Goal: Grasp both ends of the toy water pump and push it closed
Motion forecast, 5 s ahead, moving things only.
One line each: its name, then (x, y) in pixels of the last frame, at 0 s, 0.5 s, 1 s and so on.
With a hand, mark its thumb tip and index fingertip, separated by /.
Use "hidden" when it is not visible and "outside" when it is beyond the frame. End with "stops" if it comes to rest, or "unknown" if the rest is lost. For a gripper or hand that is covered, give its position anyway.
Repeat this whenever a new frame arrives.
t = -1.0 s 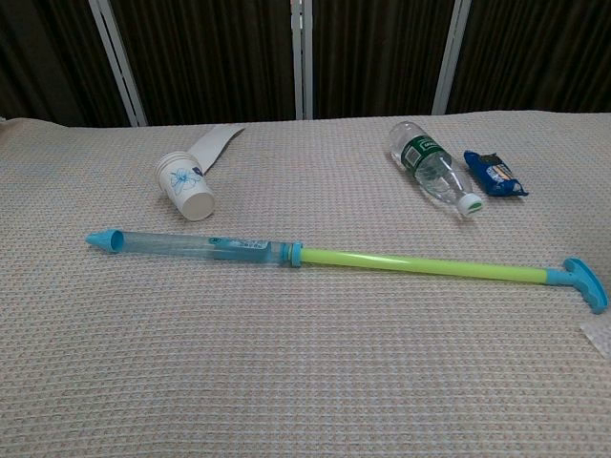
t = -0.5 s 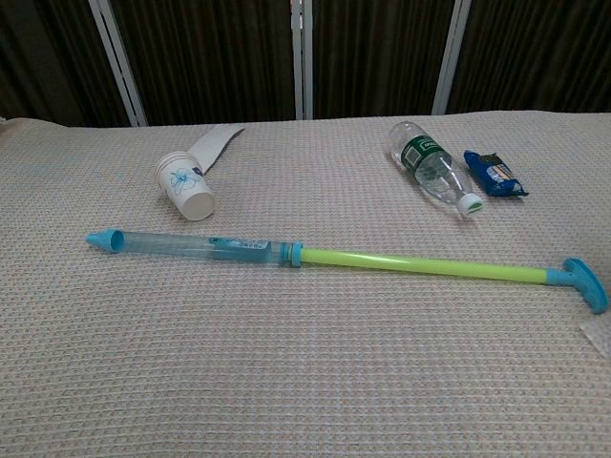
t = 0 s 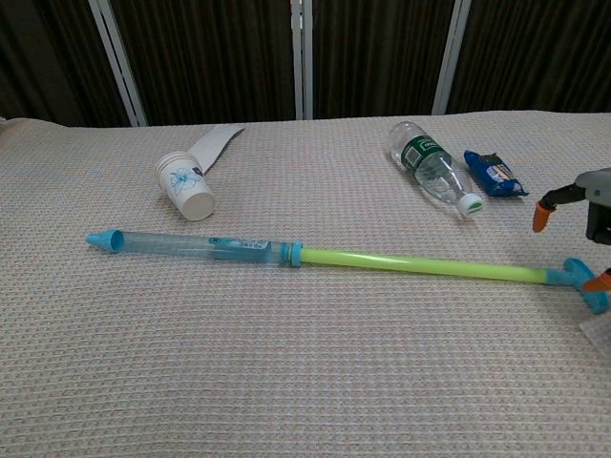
blue and green toy water pump: (346, 260) (346, 260) (347, 260) (342, 262) (343, 262) (344, 260) (345, 259) (346, 252) (344, 237) (336, 232) (333, 233)
left robot hand: outside outside outside outside (107, 260)/(133, 221) (116, 260)/(140, 229) (127, 264)/(145, 241) (139, 262)/(152, 241) (158, 246)/(172, 225) (199, 241)/(212, 219) (216, 243)/(227, 221)
right robot hand: (583, 287)/(537, 230) (561, 288)/(540, 260) (546, 285)/(535, 269) (542, 279)/(534, 262) (544, 275)/(536, 258) (546, 271)/(537, 254) (549, 268)/(539, 251) (543, 260)/(534, 244) (524, 248)/(515, 232) (473, 245)/(464, 227) (451, 245)/(444, 228)

